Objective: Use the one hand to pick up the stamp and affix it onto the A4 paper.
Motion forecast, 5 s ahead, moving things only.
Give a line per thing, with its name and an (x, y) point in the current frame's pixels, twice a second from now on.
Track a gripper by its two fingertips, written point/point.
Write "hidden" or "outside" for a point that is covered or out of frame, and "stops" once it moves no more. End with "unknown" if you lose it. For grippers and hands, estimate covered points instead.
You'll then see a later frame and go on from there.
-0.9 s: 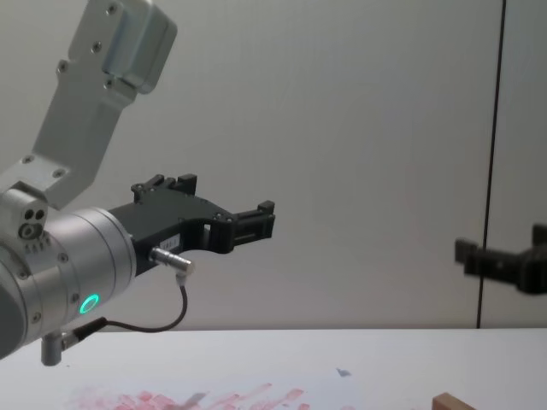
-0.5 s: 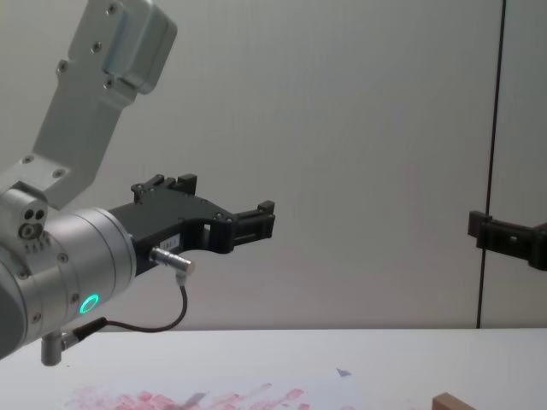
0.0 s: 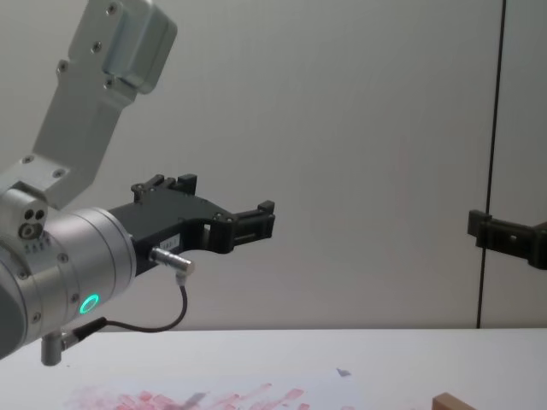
wooden stamp: (454, 408) (454, 408) (454, 408) (454, 408) (454, 408) (453, 408) (424, 405) (377, 398) (331, 392) hidden hidden
right gripper: (473, 222)/(545, 210) (495, 270)/(545, 256) (503, 331)/(543, 313) (470, 387)/(521, 368) (440, 408)/(493, 401) (436, 408)/(469, 408) (412, 408)/(433, 406) (364, 405)/(385, 400) (317, 403)/(338, 394) (283, 406)/(304, 401) (275, 386)/(296, 384)

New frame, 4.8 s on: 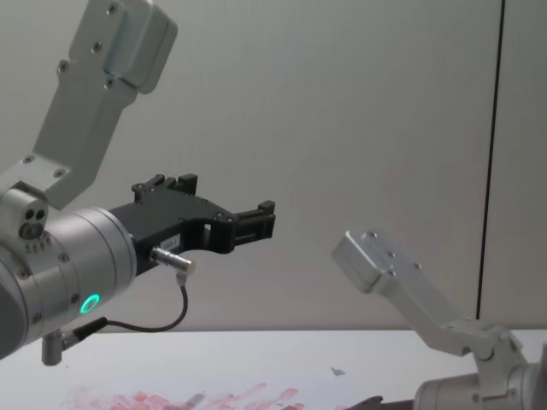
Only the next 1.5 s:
wooden stamp: hidden (304, 319) (358, 327) (421, 361)
right gripper: (268, 408)/(290, 408) (284, 351)/(306, 345) (344, 334)/(365, 326) (407, 370)/(428, 360)

